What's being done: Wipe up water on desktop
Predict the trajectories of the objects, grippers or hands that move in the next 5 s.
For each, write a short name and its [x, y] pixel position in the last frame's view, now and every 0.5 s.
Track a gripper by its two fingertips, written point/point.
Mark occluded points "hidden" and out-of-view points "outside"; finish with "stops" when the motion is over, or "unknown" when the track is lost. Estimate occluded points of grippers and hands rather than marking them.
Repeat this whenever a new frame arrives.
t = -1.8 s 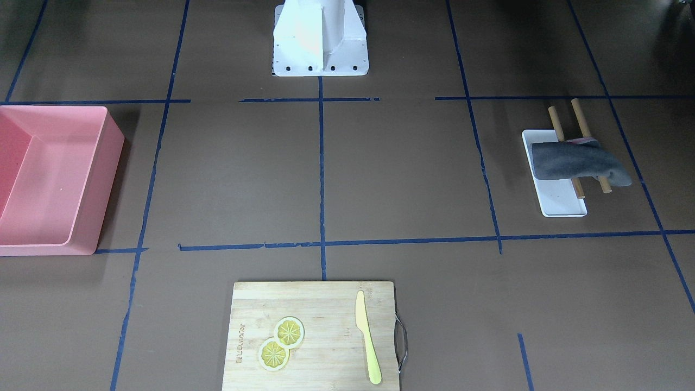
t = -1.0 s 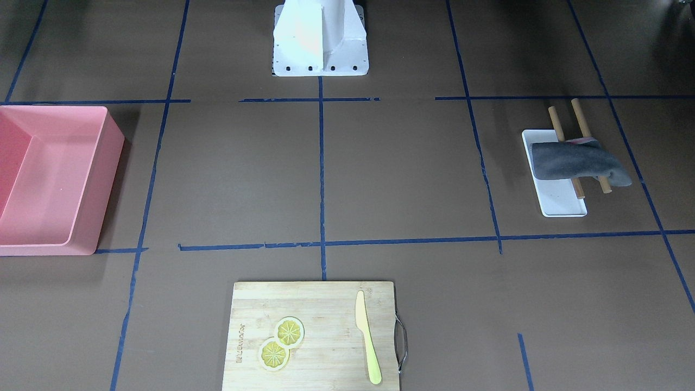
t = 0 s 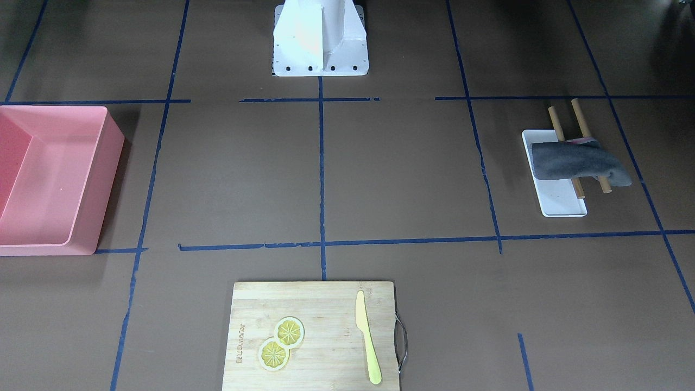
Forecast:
grey cloth: [578, 162] [577, 162] [577, 162] [577, 162] [579, 161] [572, 162] [558, 163] [528, 160] [462, 144] [399, 130] [381, 121]
robot's left gripper: outside/[690, 143] [654, 160]/[620, 157] [616, 156]/[584, 155] [605, 158]/[583, 158] [593, 158]/[590, 158] [593, 155]/[591, 155] [585, 155]/[583, 155] [559, 155]/[557, 156] [487, 144]/[486, 145] [422, 122]/[421, 123] [390, 108]/[389, 110]
robot's right gripper: outside outside outside outside outside outside outside [19, 149]/outside [141, 145]/[111, 184] [254, 121]/[233, 161] [308, 98]/[291, 138]

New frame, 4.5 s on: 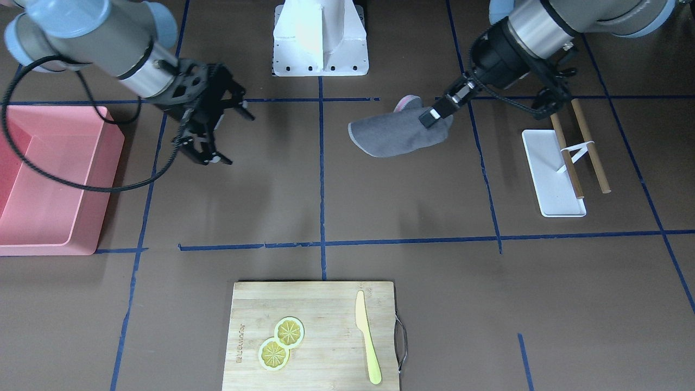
grey cloth: [400, 130] [382, 122] [365, 113] [348, 105] [328, 124] [309, 145] [290, 166] [261, 173] [234, 178] [226, 183] [221, 187]
robot's left gripper: [426, 123]/[424, 125] [391, 109]/[390, 110] [371, 101]/[370, 103] [365, 97]/[363, 98] [365, 97]/[363, 99] [386, 95]/[365, 109] [435, 120]/[407, 126] [532, 149]/[498, 145] [645, 155]/[604, 145] outside/[678, 135] outside/[687, 128]
robot's right gripper: [249, 123]/[227, 163] [306, 99]/[288, 139] [325, 93]/[309, 131] [328, 95]/[314, 128] [327, 103]/[326, 107] [324, 107]/[323, 108] [299, 130]/[298, 131] [259, 145]/[258, 146] [232, 143]/[231, 144] [225, 145]/[224, 146] [202, 146]/[201, 146]

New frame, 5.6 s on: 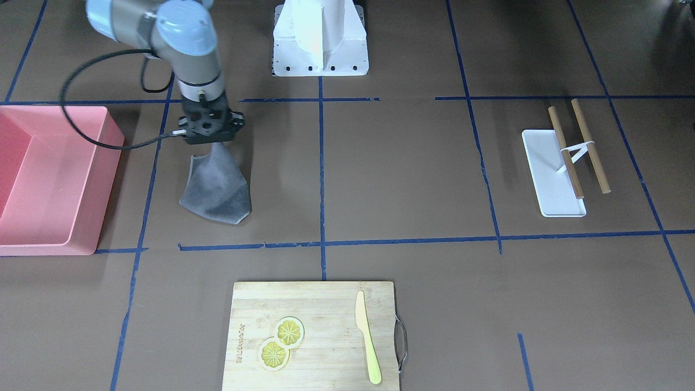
grey cloth: [217, 189] [237, 180] [256, 171] [275, 162] [245, 157] [211, 152] [251, 159] [293, 167] [318, 172] [261, 168] [205, 164]
robot's right gripper: [219, 146]/[218, 146] [304, 141]/[303, 141] [332, 131]/[331, 131] [263, 130]/[262, 130] [187, 130]/[186, 130] [180, 136]/[179, 136] [276, 149]/[275, 149] [345, 142]/[344, 142] [302, 149]/[301, 149] [218, 144]/[217, 144] [154, 140]/[153, 140]

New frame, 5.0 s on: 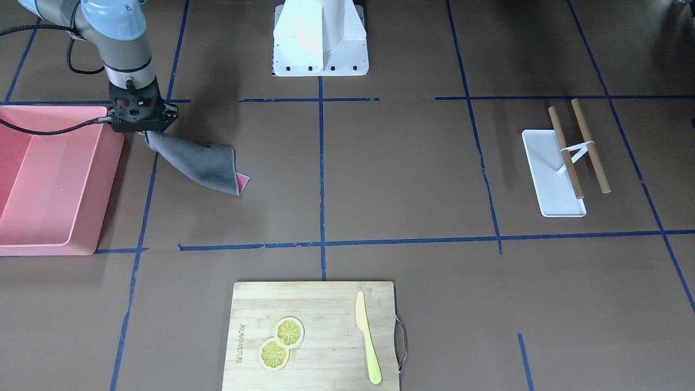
grey cloth: [202, 164] [160, 162] [118, 161] [56, 162] [16, 165] [14, 169] [24, 181] [36, 192] stops
robot's right gripper: [153, 140]/[152, 140] [136, 128]/[135, 128] [79, 119]/[78, 120] outside outside outside outside outside outside outside outside

